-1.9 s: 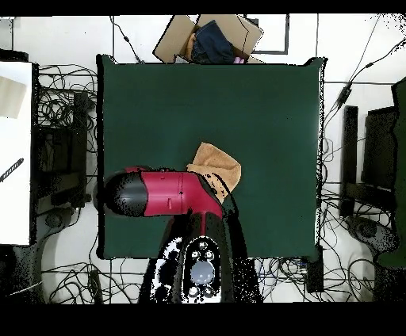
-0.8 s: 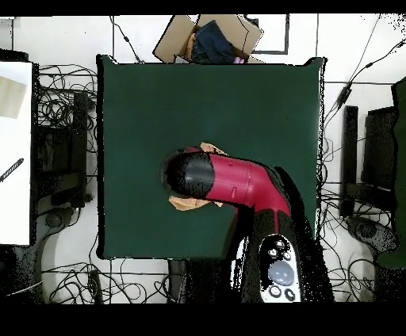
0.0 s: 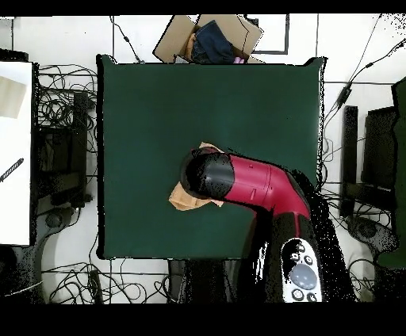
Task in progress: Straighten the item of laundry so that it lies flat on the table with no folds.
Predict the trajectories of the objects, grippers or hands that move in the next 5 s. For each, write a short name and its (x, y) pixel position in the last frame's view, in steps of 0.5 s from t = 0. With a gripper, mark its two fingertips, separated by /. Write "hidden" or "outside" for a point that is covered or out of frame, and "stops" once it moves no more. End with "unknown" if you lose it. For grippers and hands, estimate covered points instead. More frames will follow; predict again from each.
gripper: (210, 156)/(225, 157) (200, 160)/(214, 159) (194, 160)/(207, 159) (197, 160)/(211, 159) (198, 167)/(212, 166) (193, 174)/(206, 173) (185, 179)/(197, 178) (180, 189)/(192, 187) (178, 197)/(190, 196) stops

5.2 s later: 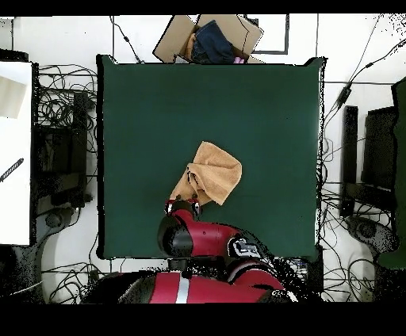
orange towel: (207, 177) (208, 176) (210, 173) (212, 170) (213, 169) (213, 169) (212, 170) (211, 171) (210, 171) (209, 172) (207, 173)
gripper: (180, 197)/(192, 196) (181, 195)/(192, 194) (183, 187)/(195, 186) (191, 168)/(203, 167) (197, 153)/(210, 152) (196, 152)/(209, 151) (191, 158)/(203, 156) (188, 170)/(200, 169) (189, 177)/(201, 176) (187, 178)/(199, 177) (186, 181)/(186, 181)

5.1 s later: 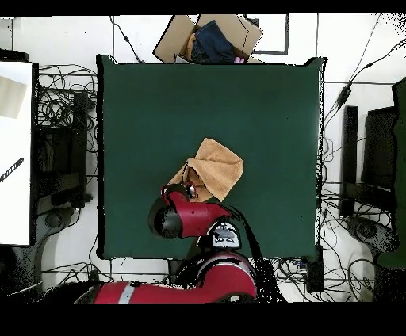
orange towel: (207, 173) (207, 173) (206, 172) (203, 172) (200, 171) (196, 171) (188, 170) (182, 168) (179, 166) (176, 165) (171, 164)
gripper: (185, 181)/(185, 181) (185, 181)/(185, 181) (179, 180)/(179, 180) (167, 173)/(167, 173) (164, 171)/(164, 171) (159, 176)/(159, 176) (147, 175)/(147, 175) (142, 173)/(142, 173) (136, 175)/(136, 175) (135, 176)/(135, 176) (129, 174)/(129, 174)

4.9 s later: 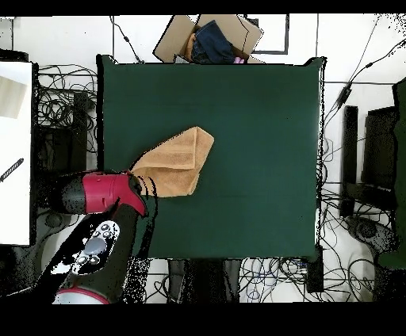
gripper: (129, 174)/(129, 174) (128, 175)/(128, 175) (137, 174)/(138, 174) (137, 173)/(148, 171) (138, 172)/(149, 170) (152, 154)/(164, 155) (163, 149)/(175, 150) (147, 156)/(160, 157) (141, 158)/(153, 158) (139, 155)/(152, 154) (137, 152)/(150, 152)

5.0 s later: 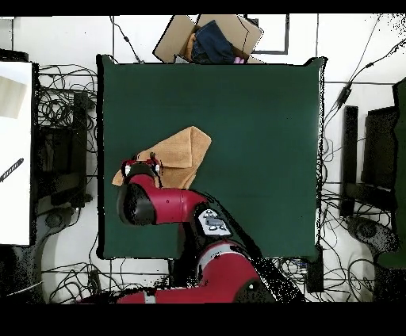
gripper: (137, 153)/(150, 152) (138, 152)/(151, 151) (144, 147)/(157, 146) (151, 146)/(164, 146) (149, 146)/(162, 146) (150, 148)/(162, 148) (157, 149)/(170, 148) (163, 151)/(175, 151) (167, 154)/(179, 153) (171, 161)/(183, 160) (175, 161)/(186, 160)

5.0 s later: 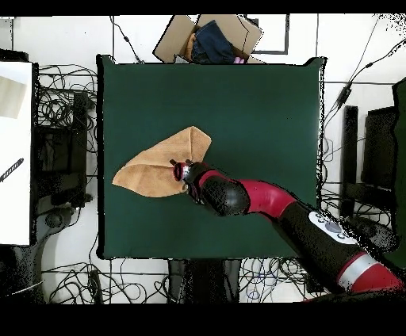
gripper: (175, 161)/(186, 160) (176, 159)/(188, 158) (173, 157)/(185, 153) (172, 150)/(184, 146) (182, 148)/(194, 144) (203, 145)/(216, 142) (207, 146)/(218, 144) (179, 150)/(190, 148) (164, 150)/(174, 148) (166, 147)/(177, 145) (170, 141)/(180, 140)

